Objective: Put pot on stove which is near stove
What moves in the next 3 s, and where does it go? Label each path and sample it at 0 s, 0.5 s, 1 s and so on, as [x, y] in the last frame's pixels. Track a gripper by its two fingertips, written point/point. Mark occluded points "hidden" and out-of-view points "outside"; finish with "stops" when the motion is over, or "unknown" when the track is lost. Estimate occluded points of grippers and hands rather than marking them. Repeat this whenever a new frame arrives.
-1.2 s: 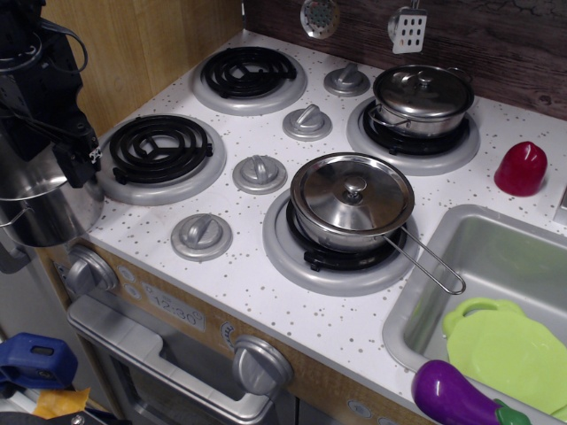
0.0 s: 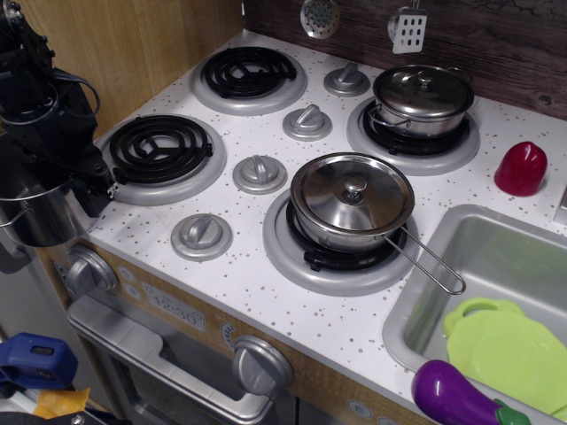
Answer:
open steel pot: [45, 187] [43, 183] [46, 167] [69, 133] [99, 111] [127, 114] [143, 122]
black robot gripper: [93, 215]/[44, 189] [81, 209]/[64, 196] [84, 193]/[76, 185] [110, 163]/[102, 155] [140, 143]/[132, 135] [164, 141]/[156, 133] [175, 138]/[167, 130]

